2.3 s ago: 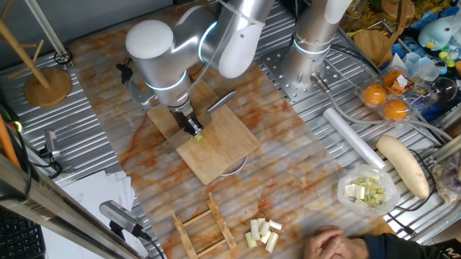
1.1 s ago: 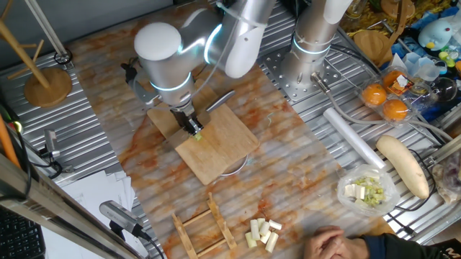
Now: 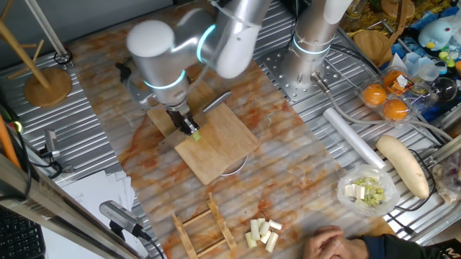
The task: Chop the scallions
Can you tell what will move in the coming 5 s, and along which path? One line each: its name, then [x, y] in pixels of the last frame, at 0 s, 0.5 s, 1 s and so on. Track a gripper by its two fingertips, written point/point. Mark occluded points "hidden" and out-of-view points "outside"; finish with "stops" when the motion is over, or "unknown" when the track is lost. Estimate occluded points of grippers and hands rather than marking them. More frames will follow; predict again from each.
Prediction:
steel cleaver: [192, 124] [194, 119] [193, 117] [194, 119] [195, 119] [196, 118] [196, 118] [195, 117] [195, 117] stops

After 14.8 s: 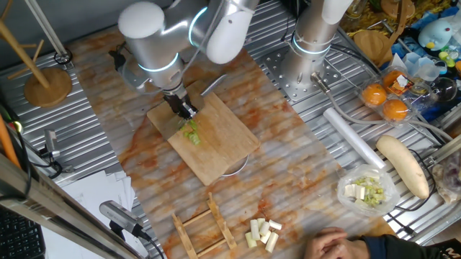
robot gripper: [189, 115]/[193, 117] [189, 123]/[192, 125] [187, 122]/[190, 124] [188, 115]/[192, 117] [190, 119]/[193, 121] [184, 116]/[187, 118] [182, 116]/[185, 118] stops

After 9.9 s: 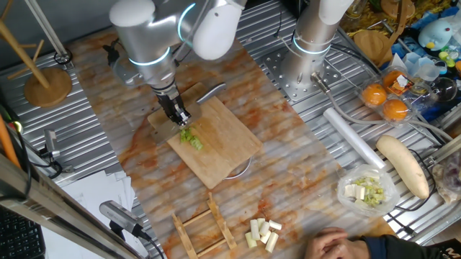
steel cleaver: [184, 114] [184, 114] [187, 119] [188, 119] [188, 118] [190, 120] [190, 123] [192, 121] [196, 124] [199, 127] [199, 130]
chopped green scallion: [191, 139] [191, 139] [192, 141] [193, 141] [193, 142] [194, 142] [194, 143] [194, 144] [196, 144] stops
robot gripper: [182, 121]/[186, 123] [182, 121]/[186, 123] [186, 127]/[190, 129] [187, 127]/[191, 129] [187, 126]/[191, 128] [188, 129]/[191, 131] [188, 132]/[192, 134] [189, 128]/[193, 131] [193, 132]/[197, 134] [196, 136]/[200, 138] [197, 138]/[200, 140]

